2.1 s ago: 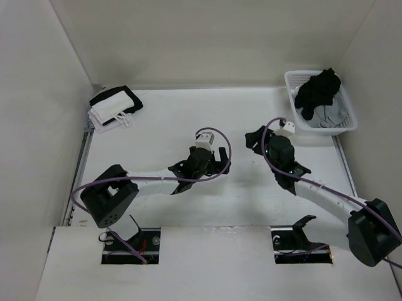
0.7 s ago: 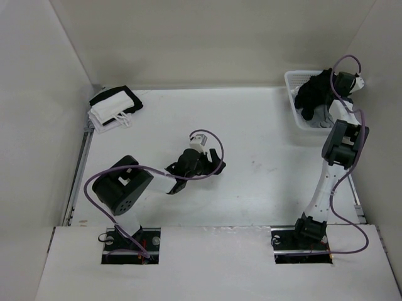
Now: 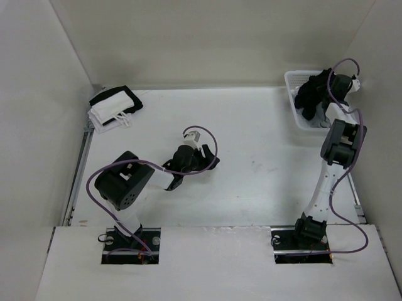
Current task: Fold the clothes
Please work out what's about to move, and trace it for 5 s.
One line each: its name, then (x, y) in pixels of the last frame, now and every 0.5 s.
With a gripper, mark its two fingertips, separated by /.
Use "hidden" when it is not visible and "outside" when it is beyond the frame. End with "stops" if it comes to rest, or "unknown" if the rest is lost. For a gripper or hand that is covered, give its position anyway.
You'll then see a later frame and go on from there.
black tank top: (316, 92) (296, 98) (237, 131) (221, 168) (216, 178) (216, 178) (216, 177) (215, 177) (215, 177) (215, 176) (218, 170)
robot's left gripper: (209, 160)/(219, 160) (209, 156)/(218, 156) (183, 136)/(192, 134) (164, 146)/(174, 141) (204, 163)/(215, 164) (218, 160)/(228, 163) (216, 153)/(221, 154) (214, 153)/(221, 155) (217, 159)/(220, 160) (215, 160)/(219, 161) (211, 155)/(213, 155)
robot's right gripper: (321, 88)/(321, 88) (323, 56)/(323, 56) (276, 79)/(276, 79) (221, 155)/(228, 156) (242, 164)/(251, 167) (238, 179)/(246, 181) (232, 183)/(241, 185) (241, 179)/(241, 179) (243, 179)/(251, 181) (235, 191)/(241, 193) (241, 176)/(241, 176)

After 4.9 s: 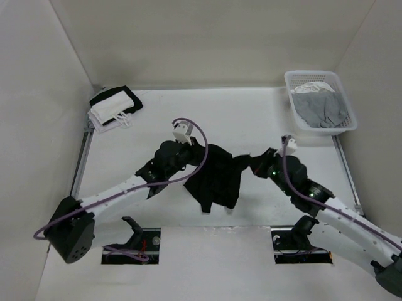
black tank top: (215, 175) (230, 149) (228, 142) (217, 147) (214, 149) (214, 149) (215, 151) (214, 158) (217, 150) (219, 146) (219, 146)
robot's left gripper: (207, 148)/(209, 149) (164, 129)/(166, 129) (165, 147)/(167, 148) (171, 158)/(173, 157) (160, 159)/(163, 157) (156, 177)/(169, 171) (167, 168)/(169, 167) (160, 165)/(162, 163) (159, 166)/(162, 164) (159, 171)/(165, 168) (174, 182)/(179, 182)
robot's right gripper: (247, 157)/(247, 157) (287, 110)/(287, 110) (278, 46)/(278, 46) (226, 83)/(236, 85) (238, 123)/(244, 124) (244, 184)/(251, 186) (242, 183)/(242, 183) (244, 180)/(255, 183) (233, 167)/(233, 167) (251, 143)/(258, 147) (248, 170)/(254, 173)

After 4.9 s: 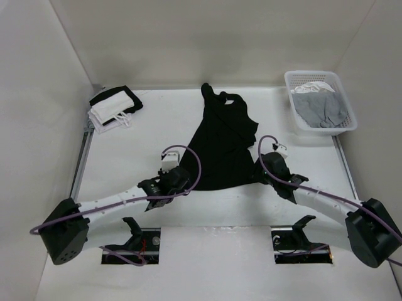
robot's left gripper: (174, 182)/(179, 182) (163, 183)/(170, 183) (166, 184)/(172, 184) (165, 183)/(170, 182) (166, 181)/(168, 180) (161, 164)/(163, 163) (155, 165)/(156, 164) (160, 164)/(162, 164) (160, 162)/(161, 162) (161, 162)/(162, 161) (138, 119)/(139, 119)
robot's right gripper: (248, 170)/(254, 173) (248, 170)/(254, 172) (247, 170)/(253, 172) (247, 170)/(252, 172) (246, 171)/(252, 173) (249, 175)/(257, 178) (248, 183)/(255, 186) (249, 188)/(254, 190) (250, 187)/(252, 188) (252, 185)/(252, 185) (289, 136)/(289, 136)

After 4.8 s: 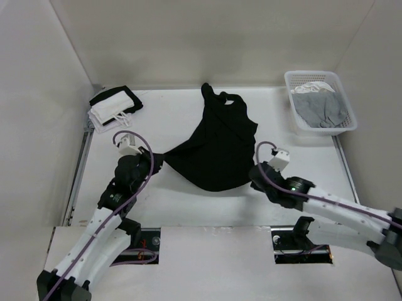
black tank top: (219, 144) (205, 140) (202, 111) (203, 70) (205, 84) (199, 139) (194, 151) (195, 131) (196, 124) stops
robot's left gripper: (162, 154)/(163, 154) (109, 101)/(110, 100) (137, 74)/(138, 73) (121, 38)/(122, 37) (135, 80)/(136, 80) (138, 160)/(139, 160) (140, 156)/(141, 155) (144, 99)/(145, 98) (150, 115)/(154, 110) (145, 156)/(151, 149) (146, 154)/(150, 147)
robot's right gripper: (254, 177)/(254, 177) (318, 108)/(318, 108) (266, 65)/(266, 65) (278, 9)/(278, 9) (271, 86)/(271, 86) (248, 189)/(248, 189) (248, 164)/(248, 164) (245, 100)/(245, 100) (242, 105)/(246, 107) (243, 143)/(247, 146) (237, 148)/(243, 151)

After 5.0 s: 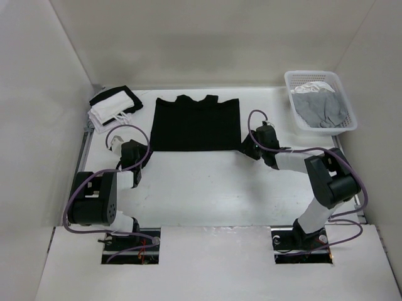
black tank top: (197, 124) (197, 124) (197, 125) (196, 135) (196, 165) (200, 167) (205, 155) (206, 144) (207, 150) (210, 152) (212, 153)
robot's left gripper: (145, 155)/(150, 148) (149, 150)/(150, 148) (149, 150)/(150, 149) (139, 135)/(140, 134) (122, 132)/(122, 132) (140, 138)/(140, 137) (156, 120)/(156, 119) (149, 133)/(150, 132) (153, 151)/(153, 150) (149, 171)/(151, 169) (202, 155)/(205, 153)
robot's right gripper: (238, 148)/(244, 151) (236, 146)/(242, 150) (240, 148)/(240, 148) (245, 140)/(245, 140) (264, 144)/(264, 144) (258, 138)/(258, 138) (248, 116)/(248, 116) (253, 133)/(253, 133) (259, 152)/(259, 152) (260, 153)/(264, 156) (260, 153)/(261, 153)

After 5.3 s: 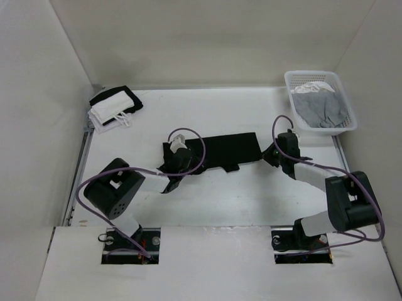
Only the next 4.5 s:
black tank top: (212, 153) (202, 155) (193, 158) (195, 160) (202, 161) (201, 161) (192, 161) stops
robot's left gripper: (202, 162)/(205, 160) (173, 164)/(176, 161) (195, 161)/(198, 159) (189, 154)/(192, 152) (191, 155)/(196, 153) (169, 151)/(172, 149) (155, 155)/(157, 153) (178, 160)/(179, 160) (146, 160)/(158, 153) (144, 166)/(155, 158)
robot's right gripper: (260, 155)/(261, 155) (242, 177)/(248, 179) (235, 164)/(240, 167) (234, 165)/(234, 165) (255, 160)/(255, 160) (206, 144)/(206, 144) (173, 153)/(183, 152) (219, 164)/(219, 164) (243, 149)/(256, 153) (245, 150)/(258, 155)

